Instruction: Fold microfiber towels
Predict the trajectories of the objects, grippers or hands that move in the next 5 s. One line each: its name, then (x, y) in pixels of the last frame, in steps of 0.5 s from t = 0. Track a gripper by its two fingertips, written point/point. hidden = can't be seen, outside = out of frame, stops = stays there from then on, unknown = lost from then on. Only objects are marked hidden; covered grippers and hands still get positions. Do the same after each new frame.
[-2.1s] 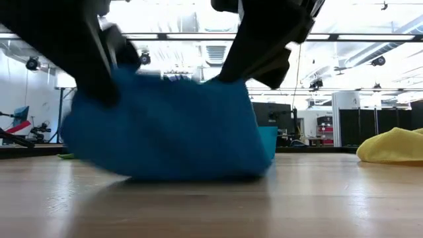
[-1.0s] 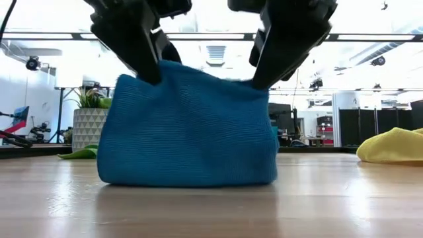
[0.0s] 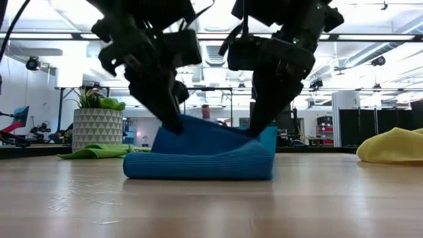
blue microfiber towel: (201, 153) (213, 163) (213, 163) (213, 163) (214, 164) (222, 163) (228, 120) (222, 97) (213, 80) (210, 76) (208, 75)
robot's left gripper: (180, 131)/(180, 131) (179, 147)/(178, 148) (165, 139)/(164, 134) (151, 133)/(150, 128) (123, 132)/(121, 125) (111, 132)/(108, 125) (152, 97)/(150, 89) (202, 7)/outside (202, 30)/(202, 18) (199, 46)/(200, 32) (184, 63)/(184, 57)
robot's right gripper: (250, 136)/(250, 136) (250, 141)/(251, 141) (245, 75)/(247, 88) (276, 108)/(260, 113) (281, 198)/(261, 186) (267, 171)/(264, 169) (261, 68)/(261, 68) (238, 43)/(238, 44) (227, 36)/(227, 36) (226, 31)/(227, 32) (226, 30)/(226, 31)

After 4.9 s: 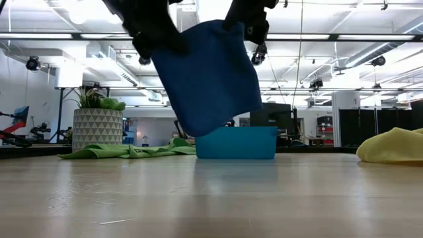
blue microfiber towel: (209, 75) (205, 74) (200, 61) (230, 69) (231, 129) (232, 137) (234, 116) (236, 91) (238, 69) stops
robot's left gripper: (187, 63)/(187, 54) (174, 60)/(174, 60) (184, 43)/(184, 43) (220, 49)/(220, 49) (220, 130)/(220, 130) (229, 130)/(229, 130) (222, 80)/(222, 80) (225, 59)/(225, 59) (229, 47)/(229, 47) (229, 44)/(229, 44) (229, 44)/(229, 44)
robot's right gripper: (226, 31)/(226, 31) (225, 30)/(225, 32) outside/(250, 12) (281, 14)/(282, 21) (301, 8)/(301, 15) (304, 4)/(304, 9) (272, 13)/(274, 19) (235, 32)/(247, 37) (229, 47)/(241, 46) (246, 53)/(254, 52) (249, 55)/(250, 55)

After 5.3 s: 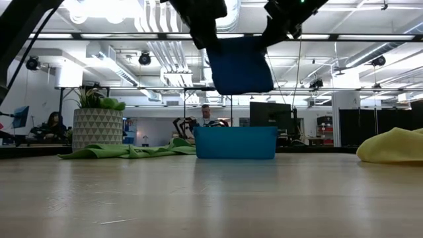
blue microfiber towel: (239, 65) (238, 89) (238, 111) (236, 128) (236, 131) (236, 135) (237, 137) (237, 138) hidden hidden hidden
robot's left gripper: (218, 53)/(218, 53) (216, 67)/(216, 67) (221, 90)/(221, 90) (218, 114)/(218, 114) (218, 114)/(218, 114) (214, 128)/(214, 128) (216, 128)/(216, 128) (218, 126)/(218, 126) (213, 125)/(213, 127) (205, 108)/(206, 111) (197, 95)/(200, 95)
robot's right gripper: (256, 48)/(256, 48) (258, 67)/(258, 67) (254, 88)/(254, 88) (252, 110)/(252, 110) (254, 118)/(254, 118) (255, 125)/(255, 125) (255, 125)/(255, 125) (255, 128)/(255, 128) (255, 124)/(258, 125) (249, 120)/(251, 122) (249, 137)/(249, 137)

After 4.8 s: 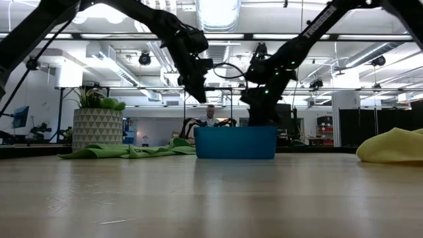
green microfiber towel: (133, 150) (133, 150) (133, 150) (133, 150) (133, 150) (133, 150) (135, 150) (136, 149) (141, 144) (153, 121) (154, 100)
robot's left gripper: (200, 99)/(203, 99) (195, 95)/(198, 94) (195, 95)/(198, 94) (189, 90)/(191, 89) (146, 77)/(142, 65) (155, 125)/(152, 124) (150, 135)/(146, 135) (147, 151)/(145, 151) (155, 132)/(155, 132) (159, 88)/(159, 88) (165, 48)/(166, 47)
robot's right gripper: (247, 133)/(248, 133) (247, 132)/(247, 132) (259, 141)/(259, 141) (260, 112)/(261, 112) (301, 78)/(301, 78) (294, 45)/(294, 45) (294, 44)/(294, 44) (293, 45)/(293, 45) (293, 44)/(293, 44) (267, 16)/(267, 16) (208, 7)/(209, 16)

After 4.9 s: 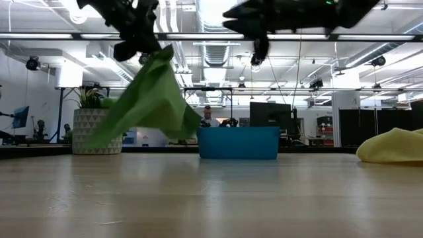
green microfiber towel: (151, 104) (167, 87) (173, 81) (174, 82) (174, 83) (178, 85) (183, 88) (180, 85) (171, 78) (214, 152) (228, 177)
robot's left gripper: (163, 56)/(163, 55) (175, 31)/(175, 30) (176, 32)/(177, 31) (178, 34)/(179, 33) (181, 31)/(181, 30) (180, 30)/(181, 29) (169, 32)/(169, 32) (142, 37)/(142, 37) (78, 31)/(78, 31) (80, 118)/(80, 118) (84, 146)/(84, 146)
robot's right gripper: (223, 15)/(223, 22) (179, 19)/(185, 26) (185, 23)/(190, 27) (189, 28)/(194, 30) (188, 30)/(188, 30) (197, 46)/(197, 46) (230, 37)/(230, 37) (276, 30)/(276, 30) outside outside outside

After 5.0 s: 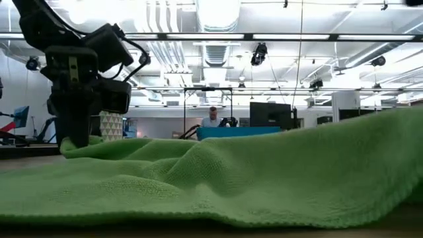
green microfiber towel: (228, 177) (228, 178) (228, 180) (220, 182) (211, 183) (209, 179) (198, 170) (205, 172) stops
robot's left gripper: (84, 146)/(84, 146) (85, 147)/(85, 147) (89, 150)/(89, 150) (107, 156)/(107, 156) (123, 157)/(123, 157) (118, 160)/(119, 157) (119, 136)/(123, 134) (116, 118)/(121, 110) (92, 96)/(77, 80) (11, 152)/outside (22, 190)/outside
robot's right gripper: outside (253, 115)/(253, 116) (238, 164)/(238, 164) (278, 160)/(278, 160) (309, 156)/(309, 156) (310, 139)/(310, 139) (262, 143)/(262, 143) (290, 161)/(290, 161) (305, 103)/(305, 103) (361, 75)/(361, 75) (357, 71)/(357, 71)

